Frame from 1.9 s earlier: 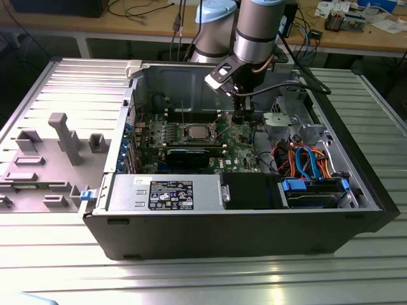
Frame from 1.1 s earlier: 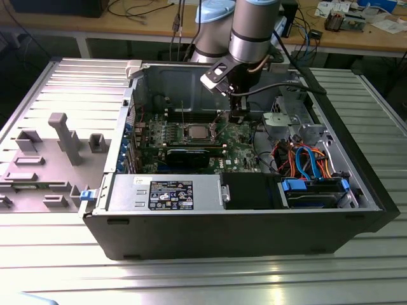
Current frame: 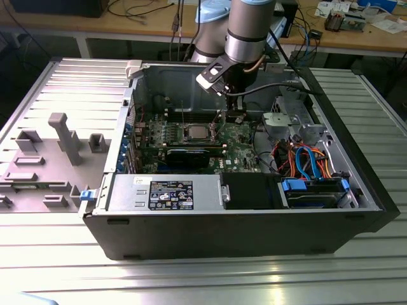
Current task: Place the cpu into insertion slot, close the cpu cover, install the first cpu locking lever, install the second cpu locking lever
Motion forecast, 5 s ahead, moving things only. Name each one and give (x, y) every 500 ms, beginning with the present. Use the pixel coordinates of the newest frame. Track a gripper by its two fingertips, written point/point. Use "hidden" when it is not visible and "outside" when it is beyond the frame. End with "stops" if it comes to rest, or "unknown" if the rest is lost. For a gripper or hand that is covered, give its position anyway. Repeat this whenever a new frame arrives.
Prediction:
metal CPU cover: (214, 124) (213, 124) (213, 124) (213, 124) (213, 125) (212, 125) (212, 125) (212, 125) (212, 125) (211, 125) (205, 127)
gripper: (230, 121)/(230, 121) (229, 121)/(229, 121) (228, 121)/(228, 121) (226, 121)/(226, 121) (225, 122)/(225, 121) (224, 122)/(224, 121) (224, 122)/(224, 121) (223, 122)/(223, 121) (221, 122)/(221, 122) (220, 122)/(220, 122) (218, 122)/(218, 122)

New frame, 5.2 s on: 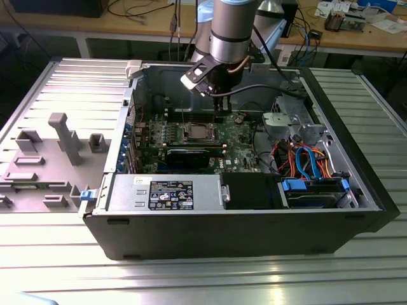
gripper: (218, 122)/(218, 122) (216, 122)/(216, 122) (214, 123)/(214, 122) (211, 123)/(211, 123) (211, 123)/(211, 123) (211, 123)/(211, 123) (211, 123)/(211, 123) (207, 124)/(207, 123) stops

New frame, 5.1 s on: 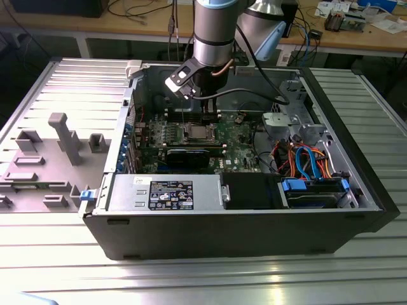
wire CPU locking lever: (207, 130) (206, 131) (205, 131) (204, 132) (203, 133) (202, 135) stops
gripper: (205, 124)/(205, 124) (205, 124)/(205, 124) (204, 125)/(204, 124) (201, 126)/(201, 126) (196, 128)/(196, 128) (191, 129)/(191, 129) stops

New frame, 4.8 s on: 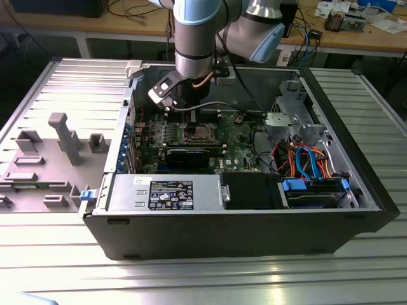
gripper: (191, 131)/(191, 131) (195, 132)/(195, 131) (196, 129)/(196, 129) (200, 129)/(200, 129) (200, 129)/(200, 129) (200, 129)/(200, 129) (200, 129)/(200, 129) (201, 128)/(201, 128) (201, 127)/(201, 126) stops

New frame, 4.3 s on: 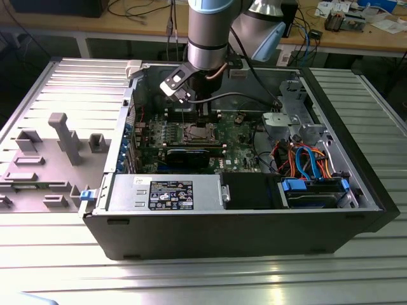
gripper: (201, 126)/(201, 126) (201, 124)/(201, 124) (201, 123)/(201, 123) (201, 121)/(201, 120) (201, 118)/(201, 118) stops

